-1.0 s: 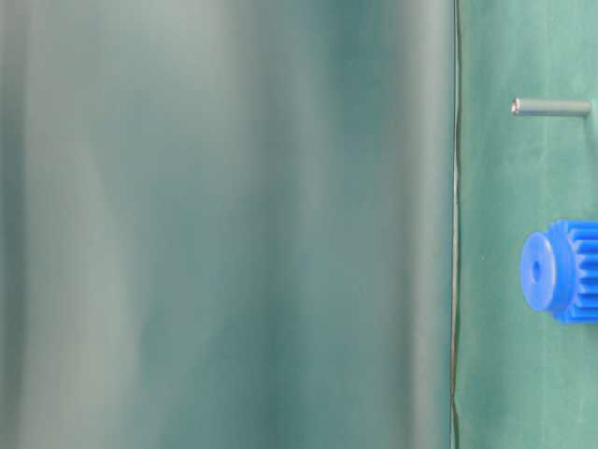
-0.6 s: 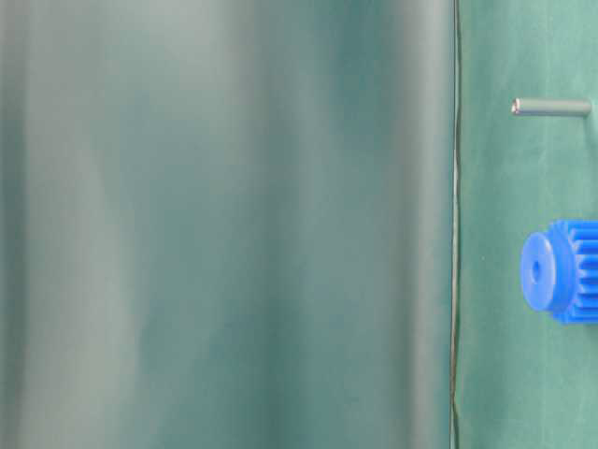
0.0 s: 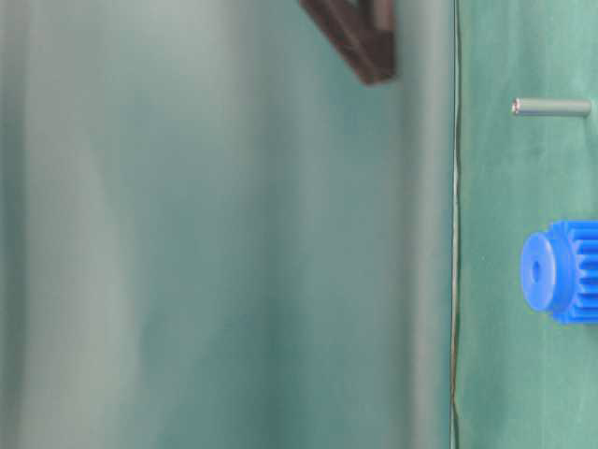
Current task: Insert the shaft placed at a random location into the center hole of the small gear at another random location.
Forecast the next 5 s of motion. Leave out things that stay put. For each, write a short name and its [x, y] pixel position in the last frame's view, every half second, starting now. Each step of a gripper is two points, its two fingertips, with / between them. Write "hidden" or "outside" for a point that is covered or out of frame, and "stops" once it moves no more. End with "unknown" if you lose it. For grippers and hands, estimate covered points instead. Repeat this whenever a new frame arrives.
silver metal shaft: [551, 108] [551, 108] [550, 107] [527, 107] [471, 112] [456, 186] [465, 259] [494, 270] [511, 274] [540, 275] [552, 275]
black robot gripper: [387, 79]/[374, 81] [485, 117]/[462, 111] [523, 126]/[505, 123] [499, 126]/[491, 125] [443, 132]/[437, 130] [426, 207]/[420, 203] [434, 282]/[429, 278] [467, 294]/[461, 291] [485, 298]/[480, 295] [514, 298]/[508, 295] [518, 302]/[505, 293]

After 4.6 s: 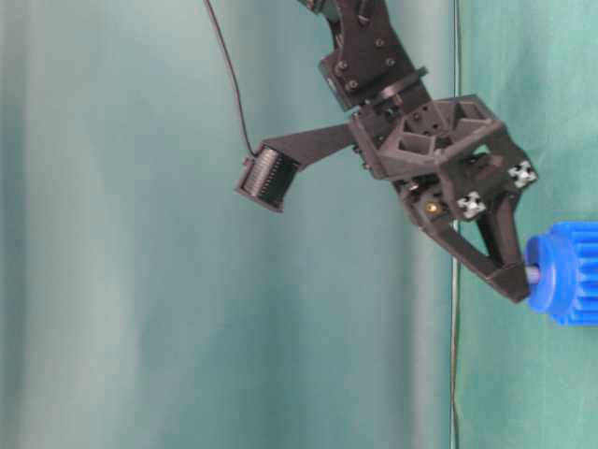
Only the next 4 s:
silver metal shaft: [548, 275] [554, 275] [561, 274] stops
black robot gripper: [521, 298]/[516, 295] [518, 303]/[501, 292] [514, 308]/[486, 289] [454, 306]/[437, 294] [401, 256]/[391, 251] [381, 174]/[367, 171] [374, 153]/[360, 151] [370, 149]/[357, 147] [367, 146]/[356, 145]

